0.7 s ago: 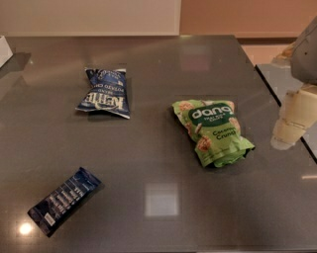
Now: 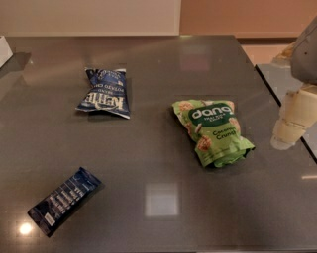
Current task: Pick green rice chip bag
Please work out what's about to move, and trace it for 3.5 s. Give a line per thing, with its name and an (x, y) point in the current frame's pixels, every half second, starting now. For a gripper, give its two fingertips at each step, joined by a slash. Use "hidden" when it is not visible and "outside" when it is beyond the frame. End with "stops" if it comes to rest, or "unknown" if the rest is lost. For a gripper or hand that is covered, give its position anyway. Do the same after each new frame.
robot gripper: (280, 147)/(274, 62) (255, 145)/(261, 70) (230, 144)/(248, 77) (210, 144)/(238, 86) (201, 149)/(234, 99) (196, 153)/(232, 113) (197, 151)/(224, 129) (205, 142)/(223, 126)

